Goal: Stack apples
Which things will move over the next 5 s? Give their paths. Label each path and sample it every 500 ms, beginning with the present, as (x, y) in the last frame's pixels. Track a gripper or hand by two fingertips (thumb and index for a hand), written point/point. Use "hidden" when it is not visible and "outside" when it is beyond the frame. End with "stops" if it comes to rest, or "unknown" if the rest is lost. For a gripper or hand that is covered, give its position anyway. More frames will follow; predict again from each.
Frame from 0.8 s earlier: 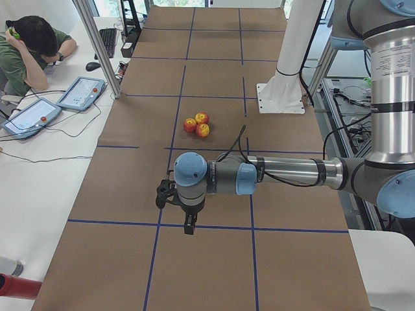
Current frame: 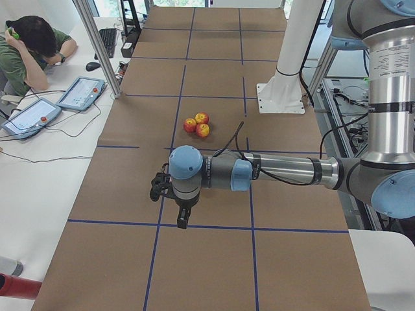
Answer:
red-yellow apple: hidden hidden (198, 181) (198, 181) (198, 181) (198, 175) (197, 161) (195, 147) (197, 124) (197, 116) (197, 116)
black robot gripper: (182, 228)/(184, 219) (183, 211)/(185, 201) (185, 195)/(187, 185) (194, 189)/(196, 179) (197, 190)/(198, 180) (198, 185)/(199, 174) (198, 170)/(198, 160) (198, 155)/(197, 145) (200, 130)/(196, 123) (201, 121)/(196, 115) (202, 121)/(196, 115)
human hand on the right: (45, 58)/(43, 60) (46, 59)/(45, 63) (48, 61)/(46, 66) stops

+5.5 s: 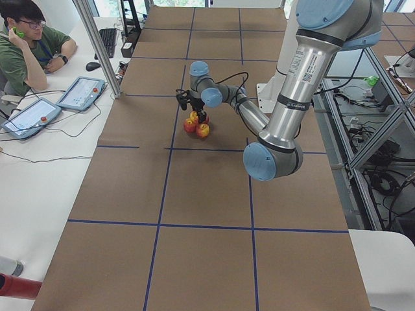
black robot gripper: (202, 122)/(196, 116) (202, 122)/(196, 117) (201, 123)/(196, 116) (201, 123)/(196, 115) (201, 123)/(195, 115) (186, 128)/(184, 119) (174, 167)/(175, 158) (175, 211)/(179, 202) (181, 227)/(185, 218) (180, 224)/(184, 216) (179, 221)/(184, 213)
human hand on the right: (47, 63)/(45, 69) (47, 63)/(45, 69) (47, 63)/(45, 69) (47, 63)/(45, 69) (47, 63)/(45, 69) (48, 63)/(45, 69) (76, 43)/(77, 45) (97, 28)/(103, 27) stops

